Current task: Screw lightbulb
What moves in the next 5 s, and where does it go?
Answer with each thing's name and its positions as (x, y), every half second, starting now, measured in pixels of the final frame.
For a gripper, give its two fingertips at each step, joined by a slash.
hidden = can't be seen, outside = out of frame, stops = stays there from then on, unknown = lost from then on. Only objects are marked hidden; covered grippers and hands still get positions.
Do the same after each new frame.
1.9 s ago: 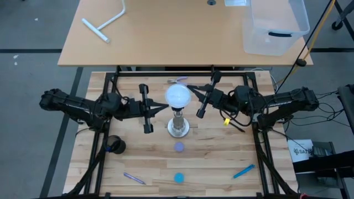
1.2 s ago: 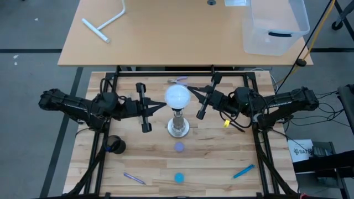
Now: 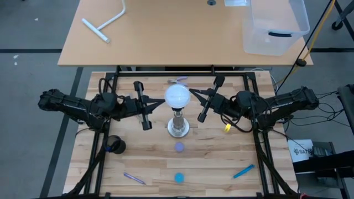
robot's left gripper: (166, 99)/(166, 99) (165, 97)/(165, 97) (165, 94)/(165, 94) (166, 92)/(166, 92) (166, 90)/(166, 90) (158, 93)/(158, 93) (161, 102)/(161, 102) (162, 99)/(162, 99) (163, 100)/(163, 100) (163, 96)/(163, 96) (165, 93)/(165, 93)
robot's right gripper: (189, 91)/(189, 91) (189, 93)/(189, 93) (189, 96)/(189, 96) (189, 98)/(189, 98) (189, 101)/(189, 101) (191, 95)/(191, 95) (191, 88)/(191, 88) stops

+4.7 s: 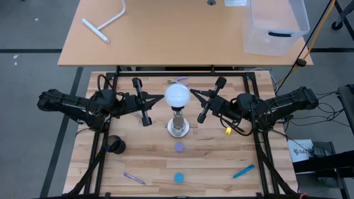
robot's left gripper: (164, 96)/(164, 96) (165, 93)/(165, 93) (166, 90)/(166, 90) (164, 88)/(164, 88) (159, 95)/(159, 95) (164, 102)/(164, 102) (165, 99)/(165, 99) (165, 97)/(165, 97) (166, 91)/(166, 91) (163, 88)/(163, 88) (160, 98)/(160, 98)
robot's right gripper: (190, 89)/(190, 89) (190, 91)/(190, 91) (189, 97)/(189, 97) (189, 102)/(189, 102) (191, 94)/(191, 94) (191, 88)/(191, 88) (191, 88)/(191, 88) (191, 90)/(191, 90) (190, 98)/(190, 98) (189, 103)/(189, 103) (191, 90)/(191, 90)

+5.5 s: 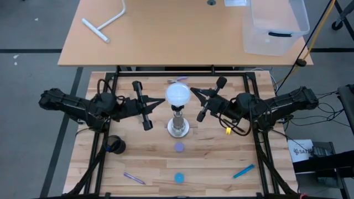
robot's left gripper: (164, 100)/(164, 100) (165, 95)/(165, 95) (166, 89)/(166, 89) (162, 88)/(162, 88) (162, 99)/(162, 99) (165, 98)/(165, 98) (165, 94)/(165, 94) (165, 87)/(165, 87) (162, 95)/(162, 95) (165, 101)/(165, 101) (166, 96)/(166, 96)
robot's right gripper: (191, 88)/(191, 88) (190, 89)/(190, 89) (189, 99)/(189, 99) (190, 101)/(190, 101) (191, 88)/(191, 88) (190, 87)/(190, 87) (190, 92)/(190, 92) (189, 103)/(189, 103) (190, 94)/(190, 94) (191, 88)/(191, 88) (191, 91)/(191, 91)

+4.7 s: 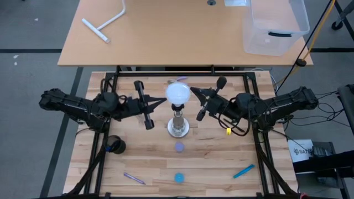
robot's left gripper: (166, 99)/(166, 99) (165, 93)/(165, 93) (162, 86)/(162, 86) (163, 99)/(163, 99) (166, 95)/(166, 95) (165, 85)/(165, 85) (161, 87)/(161, 87) (162, 99)/(162, 99) (165, 95)/(165, 95) (164, 86)/(164, 86) (162, 98)/(162, 98)
robot's right gripper: (190, 88)/(190, 88) (190, 95)/(190, 95) (188, 105)/(188, 105) (191, 90)/(191, 90) (191, 89)/(191, 89) (188, 102)/(188, 102) (188, 98)/(188, 98) (189, 86)/(189, 86) (189, 89)/(189, 89) (187, 103)/(187, 103) (191, 88)/(191, 88)

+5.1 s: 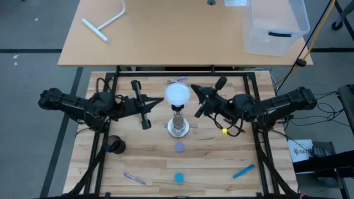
robot's left gripper: (163, 99)/(163, 99) (165, 95)/(165, 95) (166, 87)/(166, 87) (164, 94)/(164, 94) (164, 101)/(164, 101) (165, 92)/(165, 92) (165, 83)/(165, 83) (161, 88)/(161, 88) (163, 92)/(163, 92) (164, 88)/(164, 88) (160, 86)/(160, 86)
robot's right gripper: (191, 85)/(191, 85) (190, 87)/(190, 87) (187, 101)/(187, 101) (189, 96)/(189, 96) (189, 85)/(189, 85) (190, 89)/(190, 89) (187, 103)/(187, 103) (189, 89)/(189, 89) (188, 85)/(188, 85) (188, 91)/(188, 91) (187, 100)/(187, 100)

